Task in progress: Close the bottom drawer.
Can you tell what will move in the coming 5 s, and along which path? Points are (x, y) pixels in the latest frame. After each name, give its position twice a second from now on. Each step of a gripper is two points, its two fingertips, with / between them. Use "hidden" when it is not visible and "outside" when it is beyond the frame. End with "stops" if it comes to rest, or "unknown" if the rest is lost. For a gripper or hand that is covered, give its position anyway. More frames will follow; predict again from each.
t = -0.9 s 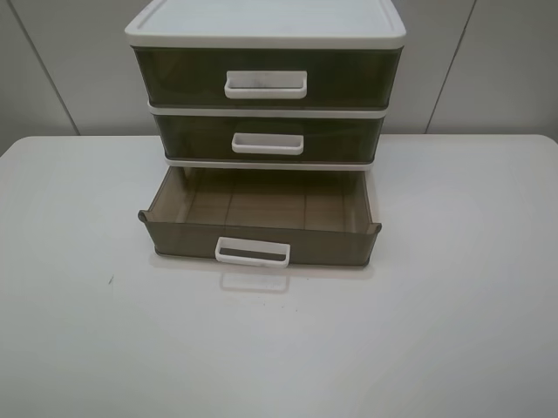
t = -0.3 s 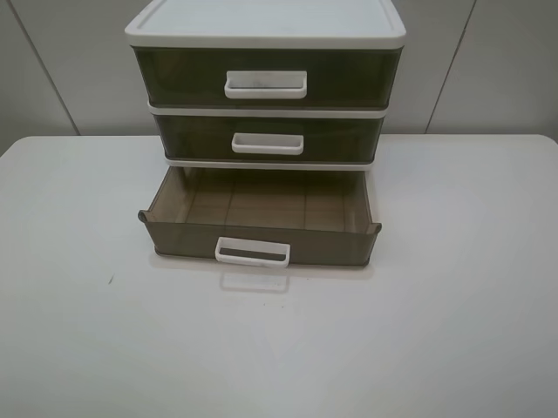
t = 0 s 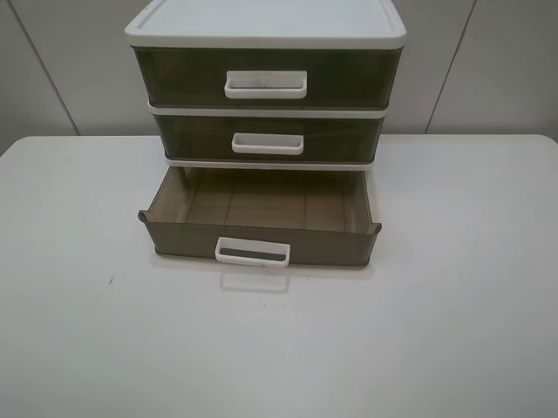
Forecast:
black robot gripper: outside outside outside outside (310, 247)/(291, 207) (271, 277)/(271, 220) (249, 290)/(253, 225) (238, 288)/(245, 226) (234, 287)/(245, 230) (229, 286)/(245, 234) (227, 269)/(250, 225)

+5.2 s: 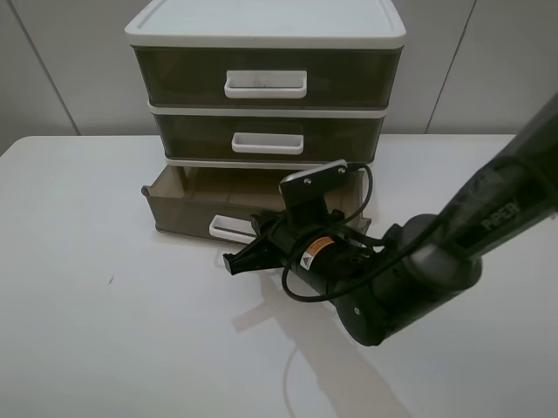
translucent olive drawer with white handle: (259, 205) (262, 199) (265, 194) (267, 189) (269, 185) stops
black robot gripper: (226, 260)/(253, 219) (227, 247)/(257, 211) (228, 234)/(260, 203) (228, 221)/(263, 195) (224, 208)/(262, 187) (226, 201)/(265, 177) (269, 218)/(289, 189) outside outside outside outside

